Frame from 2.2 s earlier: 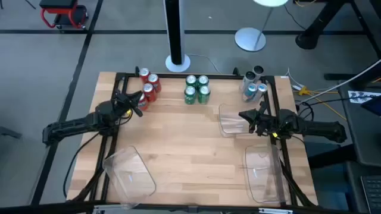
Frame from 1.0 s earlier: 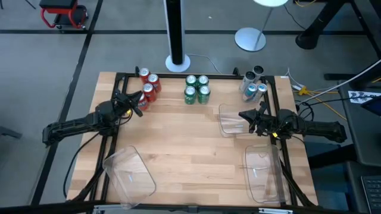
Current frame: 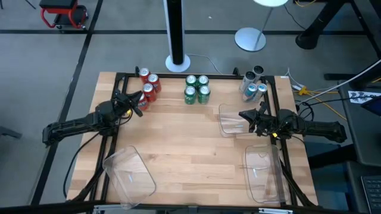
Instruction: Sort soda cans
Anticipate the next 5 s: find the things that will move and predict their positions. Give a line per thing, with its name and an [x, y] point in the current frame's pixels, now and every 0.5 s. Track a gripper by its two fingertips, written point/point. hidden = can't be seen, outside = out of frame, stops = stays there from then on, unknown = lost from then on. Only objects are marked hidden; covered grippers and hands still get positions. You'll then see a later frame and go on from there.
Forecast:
clear plastic bin: [243, 119] [243, 119] [243, 119] [243, 119] [243, 119] [243, 119] [243, 119] [243, 119] [240, 118] [233, 116] [225, 114]
robot's right gripper: [238, 114]/[239, 113] [240, 111]/[240, 110] [231, 105]/[231, 104] [218, 106]/[217, 106] [216, 112]/[212, 108] [227, 116]/[220, 112] [225, 122]/[220, 114] [224, 130]/[222, 121] [226, 135]/[225, 127] [223, 138]/[221, 130] [221, 135]/[221, 135]

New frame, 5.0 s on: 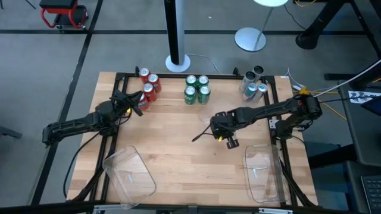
clear plastic bin: [225, 114] [219, 119] [205, 137] [195, 154] [191, 163] [193, 161] stops
robot's left gripper: [142, 92]/[142, 92] [142, 92]/[142, 92] [142, 92]/[142, 92] [142, 92]/[142, 92] [142, 92]/[142, 92] [142, 92]/[142, 92] [142, 92]/[142, 92] [141, 91]/[144, 93] [147, 88]/[150, 95] [154, 98]/[156, 105] [135, 136]/[138, 143]
robot's right gripper: [221, 135]/[221, 135] [218, 146]/[218, 146] [212, 166]/[212, 166] [208, 183]/[208, 183] [207, 188]/[207, 188] [208, 189]/[206, 187] [209, 192]/[204, 188] [213, 174]/[207, 170] [216, 144]/[213, 140] [213, 138]/[212, 134] [213, 141]/[212, 138]

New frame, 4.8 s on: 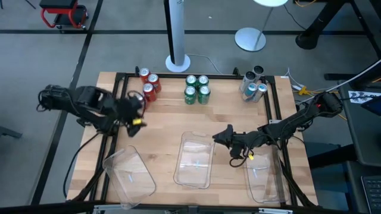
clear plastic bin: [129, 177] [129, 177] [129, 177] [129, 177] [129, 177] [135, 177] [128, 171] [129, 160] stops
robot's left gripper: [143, 121]/[145, 128] [121, 143]/[126, 149] [122, 144]/[127, 152] [121, 147]/[126, 153] [125, 146]/[128, 152] [133, 148]/[134, 148] [139, 143]/[139, 143] [146, 136]/[146, 136] [147, 135]/[146, 137] [147, 130]/[146, 136] [168, 135]/[167, 141]

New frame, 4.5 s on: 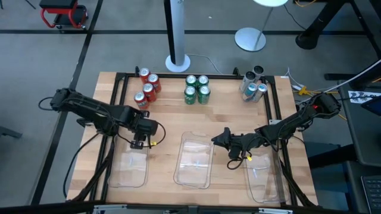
robot's left gripper: [147, 130]/[146, 136] [168, 135]/[167, 141] [171, 138]/[172, 144] [175, 148]/[175, 154] [176, 149]/[175, 155] [175, 154]/[175, 160] [175, 156]/[174, 162] [166, 135]/[166, 142] [167, 120]/[167, 127] [166, 120]/[166, 126] [165, 118]/[165, 124]
robot's right gripper: [213, 143]/[211, 140] [212, 144]/[210, 141] [223, 147]/[219, 143] [221, 148]/[217, 144] [219, 150]/[216, 145] [216, 150]/[213, 145] [214, 148]/[211, 143] [218, 128]/[214, 123] [226, 106]/[222, 99] [241, 106]/[235, 91] [254, 96]/[253, 82]

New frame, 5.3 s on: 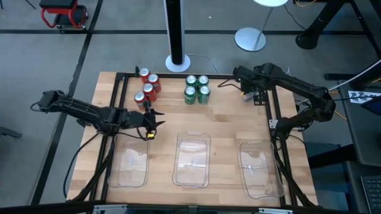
slim silver can: hidden hidden hidden [259, 93] [259, 93] [259, 93] [258, 93] [255, 94] stops
robot's right gripper: [259, 95]/[259, 81] [262, 95]/[262, 81] [262, 94]/[263, 81] [262, 97]/[264, 85] [261, 96]/[264, 84] [261, 93]/[264, 81] [259, 95]/[263, 83] [255, 103]/[258, 91] [258, 101]/[259, 93] [258, 99]/[259, 91] [261, 98]/[262, 90]

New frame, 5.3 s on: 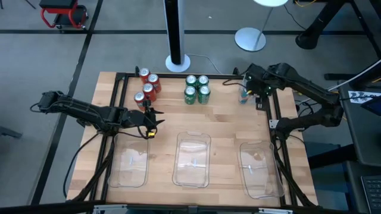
slim silver can: [254, 95] [251, 119] [255, 141] [254, 152] stops
robot's right gripper: [258, 101]/[258, 92] [251, 124]/[250, 115] [254, 146]/[253, 136] [260, 155]/[260, 146] [263, 157]/[263, 147] [262, 157]/[262, 147] [262, 157]/[262, 145] [264, 161]/[264, 146] [263, 152]/[264, 136] [253, 139]/[255, 123] [243, 123]/[244, 107]

